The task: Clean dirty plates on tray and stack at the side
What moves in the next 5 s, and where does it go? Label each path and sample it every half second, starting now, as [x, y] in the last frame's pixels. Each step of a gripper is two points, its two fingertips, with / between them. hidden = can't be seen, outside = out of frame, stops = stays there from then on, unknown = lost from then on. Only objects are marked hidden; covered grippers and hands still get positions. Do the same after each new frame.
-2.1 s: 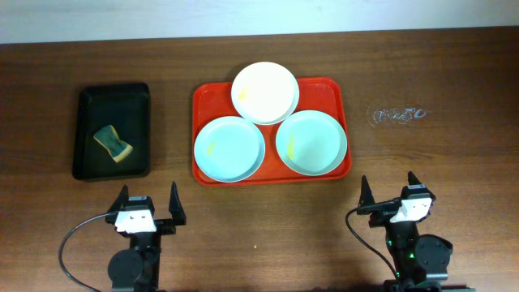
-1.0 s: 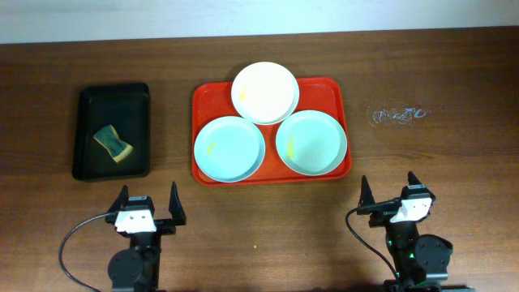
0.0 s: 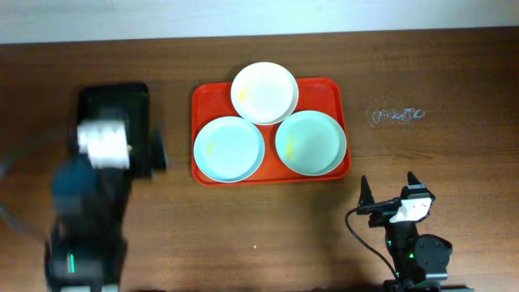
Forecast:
green and yellow sponge: [113, 143] [114, 145] [109, 137] [109, 137] [113, 145] [112, 146] [108, 134] [154, 128] [231, 145] [228, 147] [226, 149]
robot's left gripper: [98, 124]/[153, 124] [89, 150]/[118, 125] [110, 136]/[110, 136] [101, 156]/[128, 131] [108, 155]/[126, 138] [100, 155]/[125, 132] [90, 113]/[90, 113] [150, 104]/[150, 104] [228, 137]/[228, 137] stops
robot's right gripper: [364, 176]/[407, 172] [364, 176]/[407, 172] [364, 176]/[407, 172] [364, 176]/[407, 172] [364, 176]/[407, 172] [364, 176]/[407, 172] [364, 176]/[407, 172] [364, 176]/[407, 172] [369, 173]/[413, 170] [348, 108]/[387, 83] [257, 115]/[274, 113]

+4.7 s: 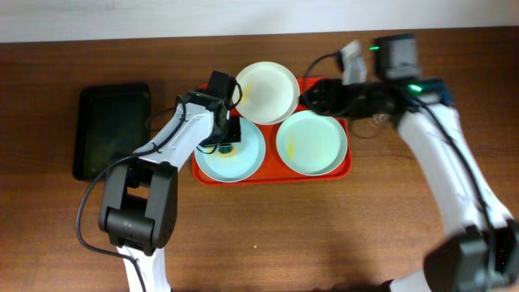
green and yellow sponge: [226, 148] [227, 149] [227, 149] [230, 154] [228, 157] [219, 157] [228, 155] [237, 153] [218, 150] [166, 151] [140, 153]
light blue plate: [230, 149] [231, 149] [231, 149] [232, 149] [233, 149] [233, 149] [234, 150] [236, 148] [233, 148] [224, 127] [228, 111]
robot's left gripper: [226, 139]/[226, 139] [226, 140]/[226, 140] [226, 140]/[226, 140] [228, 149]/[238, 148] [226, 147]/[226, 147] [230, 144]/[230, 144] [216, 136]/[216, 136] [237, 143]/[237, 143] [219, 152]/[219, 152] [148, 138]/[148, 138] [133, 146]/[133, 146]
robot's right gripper: [299, 101]/[318, 103] [259, 125]/[273, 122] [257, 142]/[265, 139] [262, 141]/[265, 140] [262, 141]/[265, 140] [262, 141]/[265, 140] [264, 140]/[264, 140] [268, 137]/[268, 137] [261, 136]/[261, 136] [258, 119]/[258, 119] [242, 63]/[242, 63]

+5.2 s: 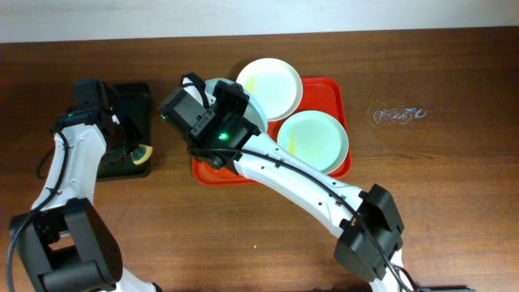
green and yellow sponge: [140, 153] [140, 153] [140, 153] [140, 153] [140, 153] [179, 139] [227, 121] [226, 144] [230, 132] [212, 141] [228, 135]
light blue plate: [233, 110] [315, 75] [374, 94] [385, 98] stops
white plate: [268, 89] [268, 89] [268, 89] [268, 89] [244, 110] [237, 123] [235, 132] stops
robot's left gripper: [133, 146]/[133, 146] [133, 145]/[133, 145] [133, 145]/[133, 145] [132, 145]/[132, 145] [132, 145]/[132, 145] [136, 143]/[136, 143] [222, 108]/[222, 108] [220, 134]/[220, 134] [226, 122]/[226, 122] [204, 132]/[204, 132] [225, 126]/[225, 126]
robot's right gripper: [238, 85]/[238, 85] [342, 63]/[343, 63] [407, 94]/[431, 105] [278, 82]/[306, 77] [288, 91]/[289, 91] [263, 122]/[263, 122] stops

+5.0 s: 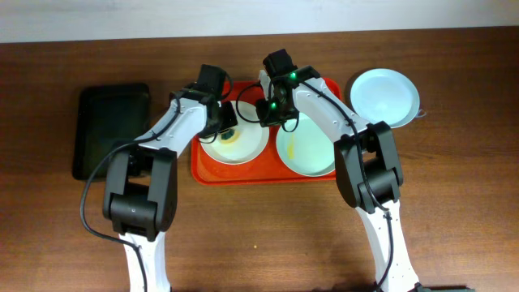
green and yellow sponge: [228, 135] [233, 141] [227, 143] [184, 136] [142, 140] stops
white plate: [234, 132] [234, 132] [234, 132] [236, 124] [249, 91] [255, 87] [288, 100] [382, 82] [385, 97] stops
robot's left gripper: [225, 126]/[225, 126] [224, 133]/[224, 133] [224, 139]/[224, 139] [167, 120]/[167, 120] [135, 133]/[135, 133] stops
robot's right gripper: [264, 121]/[264, 121] [263, 121]/[263, 121] [263, 122]/[263, 122] [270, 123]/[271, 123] [259, 72]/[259, 72] [258, 66]/[258, 66] [317, 73]/[317, 72] [420, 94]/[420, 94] [406, 101]/[421, 109] [332, 124]/[363, 130] [330, 152]/[348, 161]

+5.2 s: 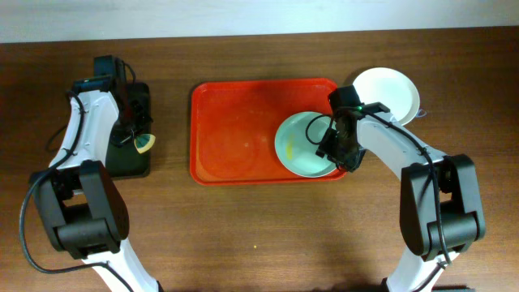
green and yellow sponge: [144, 142] [144, 142] [145, 142] [161, 138] [200, 128] [244, 142] [222, 140] [219, 147] [219, 150] [179, 151] [126, 150]
light green plate: [311, 144] [281, 132] [272, 134] [255, 139] [249, 139] [249, 140] [247, 141] [245, 143] [245, 144] [250, 124] [260, 97]
robot's left gripper: [136, 135]/[136, 135] [137, 135]/[137, 135] [138, 135]/[138, 135] [138, 135]/[138, 135] [192, 120]/[192, 120] [244, 132]/[244, 132] [242, 129]/[242, 129] [213, 137]/[213, 137] [227, 147]/[227, 147] [143, 122]/[143, 122] [121, 145]/[121, 145]
robot's right gripper: [323, 156]/[341, 164] [302, 128]/[325, 131] [297, 131]/[301, 130] [291, 141]/[296, 141] [281, 136]/[281, 136] [282, 138]/[282, 138] [281, 139]/[281, 139] [278, 140]/[278, 140] [279, 141]/[279, 141] [291, 128]/[291, 128] [270, 74]/[270, 74]

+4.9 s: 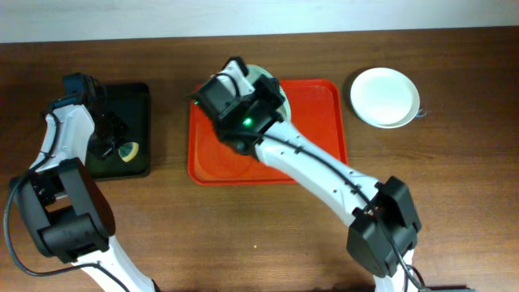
green and yellow sponge: [126, 150] [126, 150] [126, 150] [123, 142] [116, 136] [110, 135] stops
light green plate: [258, 97] [268, 97] [355, 85] [385, 97] stops
robot's left gripper: [121, 145]/[121, 145] [121, 146]/[121, 146] [121, 146]/[121, 146] [121, 145]/[121, 145] [90, 129]/[120, 104] [78, 129]/[111, 101] stops
robot's right gripper: [275, 79]/[275, 79] [280, 77]/[280, 77] [413, 97]/[413, 97] [395, 102]/[412, 114] [337, 88]/[371, 85] [322, 150]/[362, 131] [322, 150]/[362, 131] [327, 165]/[366, 140] [340, 187]/[380, 168] [350, 181]/[392, 171] [359, 178]/[401, 172]

